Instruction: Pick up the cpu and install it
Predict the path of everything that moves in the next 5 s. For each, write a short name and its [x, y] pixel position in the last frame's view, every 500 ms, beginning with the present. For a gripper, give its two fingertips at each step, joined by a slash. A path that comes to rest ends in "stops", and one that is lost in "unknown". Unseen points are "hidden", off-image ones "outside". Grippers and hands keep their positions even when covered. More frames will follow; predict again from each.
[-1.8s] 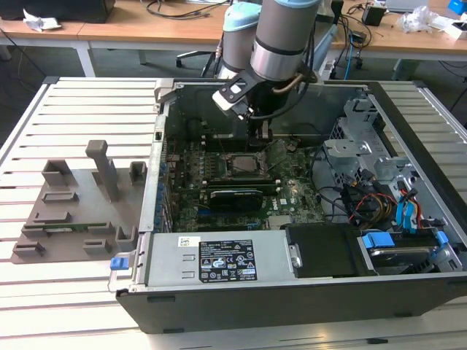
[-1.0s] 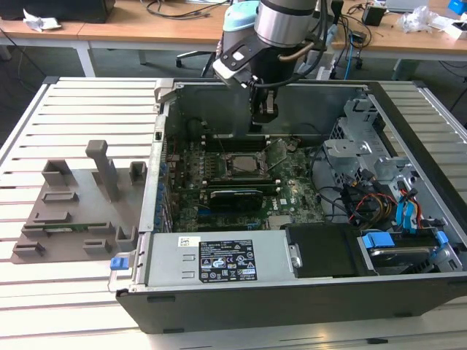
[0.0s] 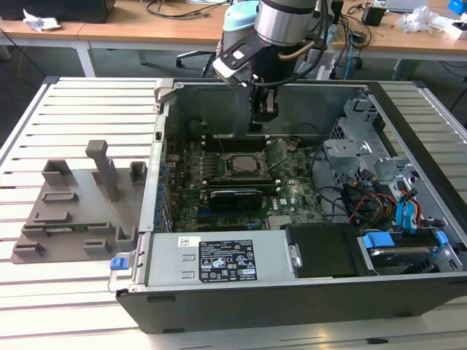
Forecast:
metal CPU socket cover plate: [274, 155] [274, 155] [274, 155] [274, 155] [274, 155] [273, 155] [271, 154] [268, 152] [260, 156] [252, 160] [244, 163]
gripper: [252, 139]/[252, 139] [264, 139]/[264, 139] [284, 142]/[284, 141] [289, 148]/[288, 148] [289, 152]/[289, 151] [286, 153]/[286, 153] [280, 153]/[280, 153] [275, 153]/[275, 153] [270, 153]/[270, 153] [265, 154]/[265, 153] [258, 156]/[258, 156]

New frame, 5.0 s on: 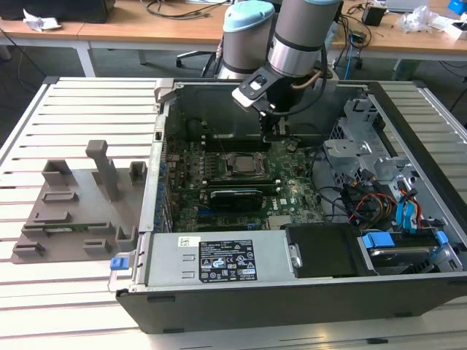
gripper: [258, 156]/[258, 156] [244, 161]/[243, 161] [235, 166]/[235, 165] [233, 168]/[233, 167] [238, 168]/[238, 168] [248, 168]/[248, 167] [252, 164]/[252, 163] [254, 152]/[254, 152] stops

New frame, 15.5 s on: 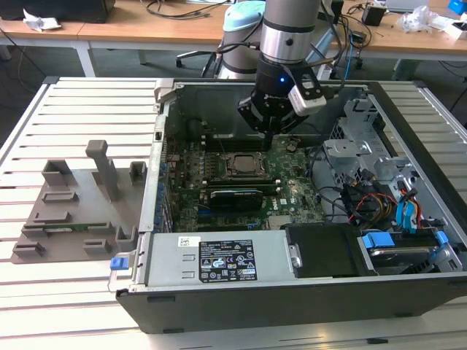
gripper: [264, 155]/[264, 155] [265, 156]/[264, 156] [265, 155]/[265, 155] [264, 152]/[264, 152] [265, 152]/[264, 152] [261, 152]/[261, 152] [256, 152]/[256, 152] [252, 152]/[251, 152] [243, 152]/[242, 152] [234, 153]/[234, 153] [227, 151]/[227, 151]

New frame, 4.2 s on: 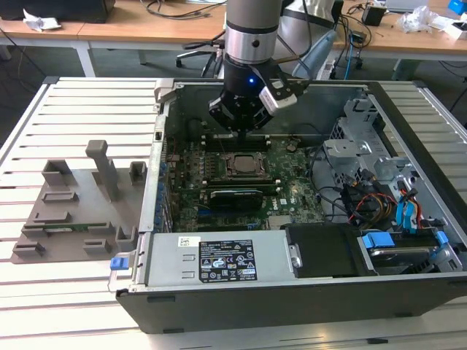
thin metal socket lever: [220, 144] [220, 144] [220, 144] [220, 144] [220, 144] [220, 144] [223, 143] [225, 143] [228, 143] [237, 146] [240, 147]
gripper: [237, 153]/[237, 153] [231, 153]/[231, 153] [222, 149]/[221, 149] [213, 146]/[213, 146] [209, 142]/[209, 142] [211, 140]/[211, 140] [216, 140]/[216, 140] [221, 140]/[221, 140] [225, 140]/[225, 140] [229, 140]/[229, 140] [233, 140]/[232, 140]

